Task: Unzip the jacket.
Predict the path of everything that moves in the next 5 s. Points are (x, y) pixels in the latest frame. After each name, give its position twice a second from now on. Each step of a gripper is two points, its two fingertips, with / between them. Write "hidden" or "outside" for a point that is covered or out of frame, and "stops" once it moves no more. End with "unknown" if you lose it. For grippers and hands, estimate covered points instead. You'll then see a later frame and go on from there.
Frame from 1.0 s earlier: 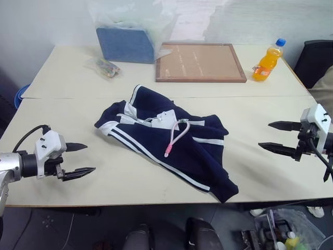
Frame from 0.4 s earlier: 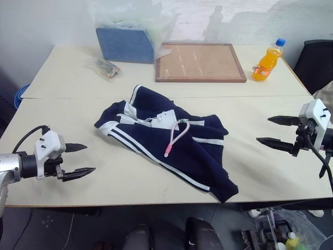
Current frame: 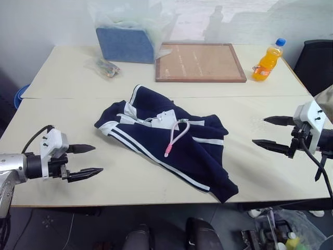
navy jacket with white stripes: (173, 140) (173, 140) (173, 140) (173, 140) (173, 140) (173, 140) (173, 140) (175, 142) (178, 146) (180, 148) (182, 154)
pink loop strap: (176, 135) (176, 135) (173, 135) (229, 135) (281, 143) (289, 155) stops
white paper zipper tag: (166, 120) (166, 120) (166, 120) (166, 120) (166, 120) (166, 120) (166, 120) (168, 124) (171, 130) (173, 135) (176, 144)
left gripper: (96, 148)/(104, 169) (137, 129)/(144, 153) (148, 125)/(155, 151) (154, 123)/(160, 148) (163, 121)/(168, 146) (157, 124)/(158, 149) (137, 123)/(134, 147) (130, 118)/(128, 141) (129, 124)/(126, 145) (133, 145)/(132, 160) (133, 163)/(134, 173)
right gripper: (263, 119)/(252, 141) (202, 111)/(203, 131) (183, 113)/(180, 128) (241, 122)/(240, 131) (301, 136)/(296, 142) (299, 136)/(285, 154) (252, 136)/(242, 160) (217, 168)/(211, 183) (222, 185)/(219, 191) (230, 179)/(228, 186) (245, 175)/(243, 185)

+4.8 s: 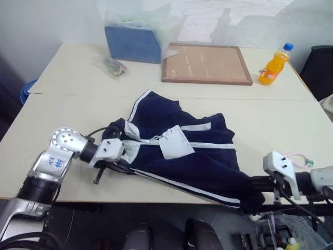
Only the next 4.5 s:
white paper zipper tag: (176, 143) (177, 145) (178, 147) (178, 147) (176, 148) (175, 151) (189, 149) (245, 141) (280, 134) (297, 123)
left gripper: (133, 166)/(135, 173) (132, 159)/(132, 173) (131, 152)/(130, 173) (151, 136)/(148, 156) (153, 135)/(152, 154) (152, 135)/(152, 156) (151, 136)/(151, 158) (150, 135)/(150, 158) (148, 134)/(147, 157) (146, 134)/(145, 157)
right gripper: (243, 179)/(242, 185) (247, 169)/(244, 186) (251, 159)/(246, 187) (203, 139)/(200, 149) (181, 143)/(176, 151) (177, 148)/(174, 154) (192, 148)/(191, 151) (248, 142)/(247, 144) (281, 134)/(281, 136) (298, 121)/(298, 123)

